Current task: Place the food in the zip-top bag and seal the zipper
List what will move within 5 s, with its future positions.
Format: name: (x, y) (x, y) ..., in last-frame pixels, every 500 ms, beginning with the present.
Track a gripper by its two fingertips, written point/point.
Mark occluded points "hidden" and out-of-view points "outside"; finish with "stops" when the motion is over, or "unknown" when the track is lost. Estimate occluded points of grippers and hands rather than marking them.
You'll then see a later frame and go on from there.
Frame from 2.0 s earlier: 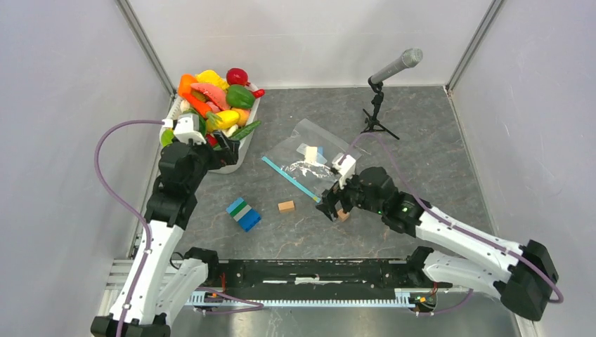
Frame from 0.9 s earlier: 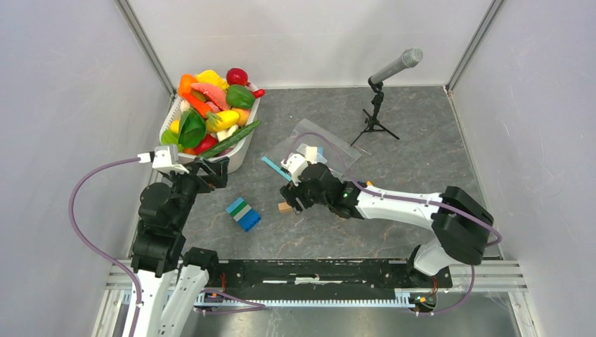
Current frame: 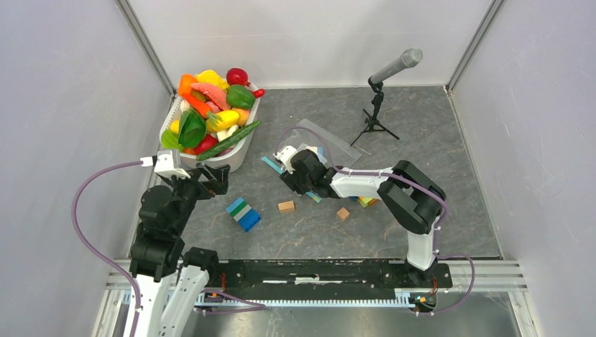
clear zip-top bag with blue zipper: (311, 160) (312, 161) (313, 164) (312, 165) (311, 164) (309, 163) (305, 161) (305, 161) (305, 161) (313, 160) (338, 169)
robot's left gripper: (202, 168)/(227, 164) (203, 168)/(229, 165) (206, 168)/(231, 165) (209, 168)/(234, 166) (210, 168)/(235, 166) (215, 168)/(239, 168) (229, 169)/(250, 173) (240, 169)/(259, 176) (242, 170)/(260, 178) (242, 171)/(260, 178) (258, 174)/(273, 183)
robot's right gripper: (295, 186)/(306, 174) (298, 182)/(298, 181) (303, 190)/(310, 183) (342, 179)/(359, 179) (339, 173)/(352, 176) (340, 176)/(340, 176) (336, 166)/(336, 166) (337, 171)/(346, 173) (329, 168)/(338, 172) (331, 165)/(331, 165) (347, 151)/(347, 151)

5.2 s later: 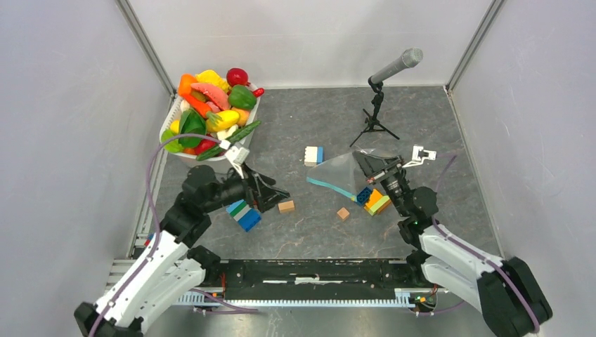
clear zip-top bag with blue zipper: (350, 174) (341, 175) (337, 176) (341, 178) (344, 180) (344, 180) (345, 181) (343, 181) (345, 185) (348, 190) (350, 200)
robot's left gripper: (276, 181)/(289, 192) (298, 197)/(313, 214) (308, 192)/(322, 213) (315, 185)/(332, 204) (326, 179)/(340, 192) (325, 176)/(341, 189) (327, 182)/(347, 200) (335, 172)/(355, 185) (331, 181)/(331, 181) (335, 202)/(335, 202) (330, 222)/(332, 228)
robot's right gripper: (354, 151)/(354, 151) (355, 157)/(355, 157) (353, 159)/(353, 159) (355, 160)/(355, 160) (357, 162)/(357, 162) (360, 165)/(360, 165) (359, 163)/(359, 163) (361, 162)/(361, 162) (364, 171)/(364, 171) (367, 194)/(374, 194) (373, 180)/(387, 178)

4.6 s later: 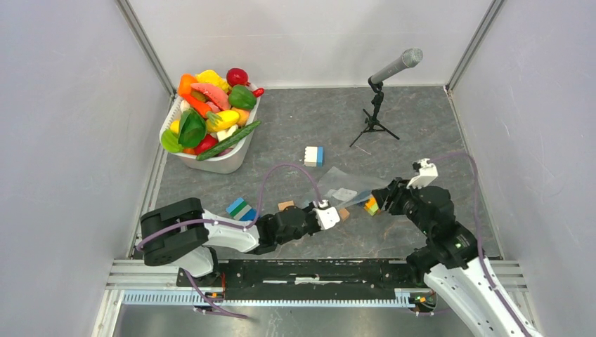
clear zip-top bag with blue zipper: (349, 192) (350, 204) (350, 213) (350, 213) (350, 213) (350, 213) (352, 210) (346, 207) (338, 204) (335, 200) (333, 195)
robot's left gripper: (331, 210)/(331, 210) (332, 222)/(335, 234) (311, 208)/(319, 225) (265, 184)/(283, 193) (246, 185)/(264, 191) (240, 186)/(259, 191) (246, 188)/(270, 197) (283, 194)/(299, 206) (311, 201)/(319, 214) (331, 201)/(336, 214) (339, 216)/(341, 218)
robot's right gripper: (373, 190)/(385, 190) (363, 191)/(377, 188) (345, 208)/(358, 201) (319, 234)/(331, 219) (304, 223)/(317, 201) (305, 214)/(308, 208) (313, 200)/(313, 200) (322, 184)/(322, 184) (323, 182)/(323, 182) (324, 181)/(324, 181) (328, 172)/(328, 172)

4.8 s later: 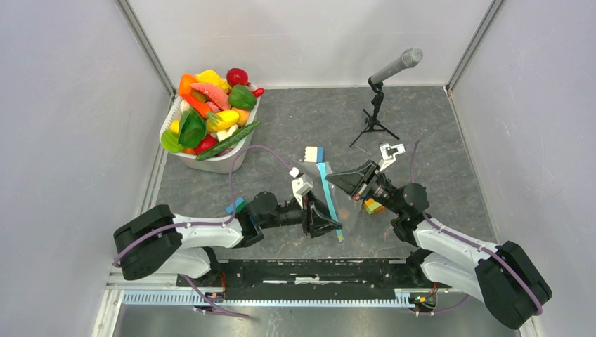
clear zip-top bag with blue zipper: (335, 198) (330, 190) (324, 183) (321, 178) (320, 176) (319, 178) (312, 175) (306, 177) stops
robot's left gripper: (338, 213)/(342, 224) (330, 210)/(330, 210) (320, 204)/(320, 204) (316, 203)/(316, 203) (312, 203)/(312, 203) (311, 203)/(311, 203) (311, 202)/(311, 202) (304, 197)/(316, 210) (291, 173)/(304, 182) (301, 170)/(311, 174) (297, 174)/(308, 178)
robot's right gripper: (327, 175)/(327, 175) (333, 170)/(333, 170) (328, 171)/(334, 169) (313, 181)/(323, 175) (316, 180)/(322, 176) (306, 188)/(319, 179) (308, 186)/(311, 184) (315, 184)/(315, 184) (315, 188)/(315, 188) (311, 194)/(311, 194) (311, 193)/(311, 193)

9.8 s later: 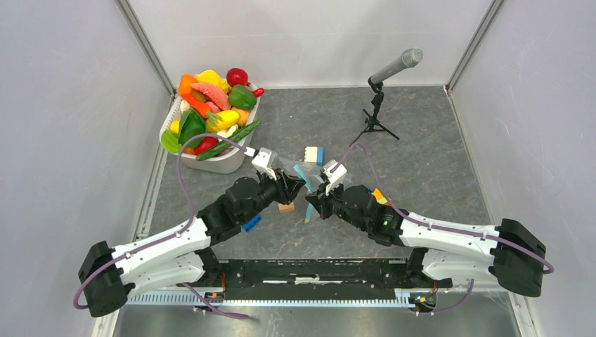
robot's left gripper: (298, 177)/(304, 179) (299, 177)/(306, 179) (308, 178)/(308, 178) (305, 180)/(305, 180) (303, 178)/(303, 178) (301, 179)/(301, 179) (296, 175)/(296, 175) (294, 179)/(299, 181) (299, 186)/(302, 186) (295, 190)/(295, 190) (324, 178)/(324, 178)
robot's right gripper: (307, 195)/(307, 195) (306, 197)/(306, 197) (305, 199)/(305, 199) (305, 196)/(311, 191) (303, 187)/(306, 184) (303, 185)/(307, 183) (311, 195)/(311, 195) (312, 193)/(312, 193) (307, 188)/(307, 188) (330, 174)/(330, 174) (334, 177)/(334, 177)

